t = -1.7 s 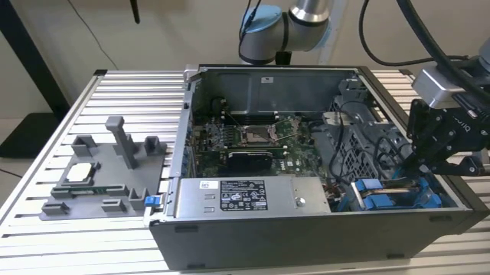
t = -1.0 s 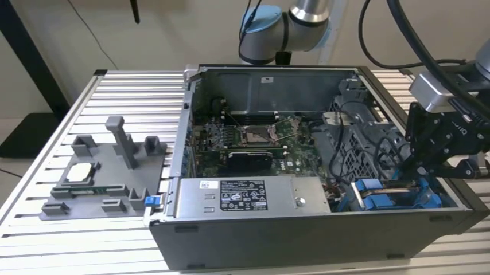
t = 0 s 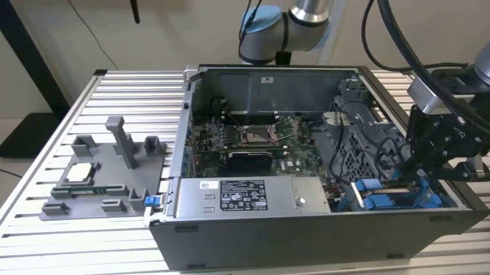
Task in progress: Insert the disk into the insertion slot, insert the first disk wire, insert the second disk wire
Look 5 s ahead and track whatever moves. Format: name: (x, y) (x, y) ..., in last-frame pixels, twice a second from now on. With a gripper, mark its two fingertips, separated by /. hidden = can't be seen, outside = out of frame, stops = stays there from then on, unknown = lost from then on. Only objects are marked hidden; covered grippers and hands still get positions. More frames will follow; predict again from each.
gripper: (405, 174)/(405, 174) (405, 174)/(405, 174) (405, 175)/(405, 175) (405, 175)/(405, 175) (405, 175)/(405, 175) (405, 175)/(405, 175) (405, 176)/(405, 176) (404, 177)/(404, 177) (403, 178)/(403, 178) (397, 153)/(420, 198) (397, 151)/(421, 197)

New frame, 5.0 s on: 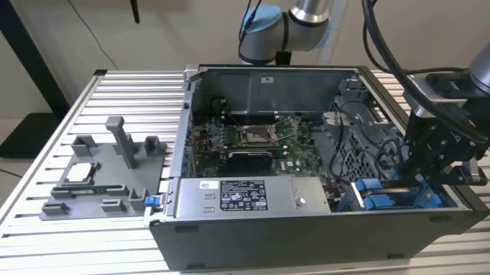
gripper: (397, 151)/(421, 197) (399, 148)/(424, 194) (401, 145)/(426, 191) (402, 142)/(428, 188) (404, 139)/(431, 185) (406, 137)/(433, 183) (406, 136)/(433, 183) (407, 136)/(434, 182) (408, 136)/(436, 182) (410, 136)/(438, 182) (412, 135)/(440, 181)

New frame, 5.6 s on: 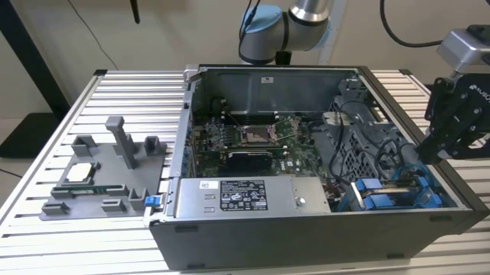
gripper: (414, 132)/(443, 178) (416, 129)/(445, 176) (416, 128)/(446, 175) (415, 126)/(444, 171) (420, 124)/(450, 168) (423, 124)/(453, 168) stops

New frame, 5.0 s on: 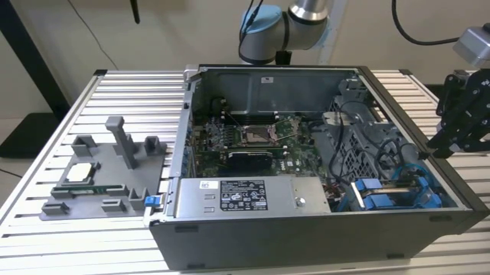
gripper: (424, 126)/(453, 170) (424, 126)/(453, 170) (424, 127)/(453, 171) (422, 128)/(451, 172) (418, 131)/(447, 174) (417, 131)/(445, 174) (416, 131)/(444, 174) (420, 131)/(448, 174) (419, 131)/(447, 174) stops

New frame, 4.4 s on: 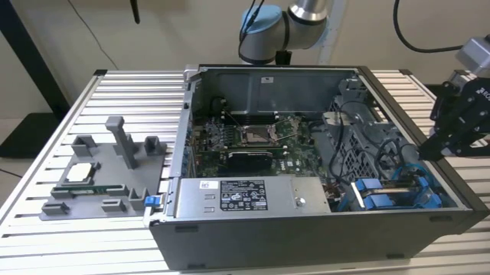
gripper: (417, 130)/(444, 173) (417, 130)/(443, 173) (416, 130)/(443, 173) (416, 129)/(443, 173) (419, 140)/(435, 165) (423, 154)/(423, 154) (423, 154)/(423, 154) (423, 154)/(423, 154) (424, 153)/(424, 153) (425, 150)/(425, 150) (427, 147)/(427, 147)

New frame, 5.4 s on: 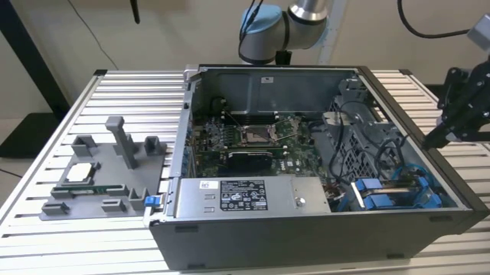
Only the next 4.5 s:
black disk cable: (399, 150) (398, 149) (396, 149) (393, 148) (389, 148) (387, 149) stops
gripper: (428, 144)/(428, 144) (426, 143)/(426, 143) (422, 142)/(422, 142) (415, 143)/(415, 143) (406, 144)/(406, 144) (398, 146)/(398, 146) (395, 147)/(395, 147) stops

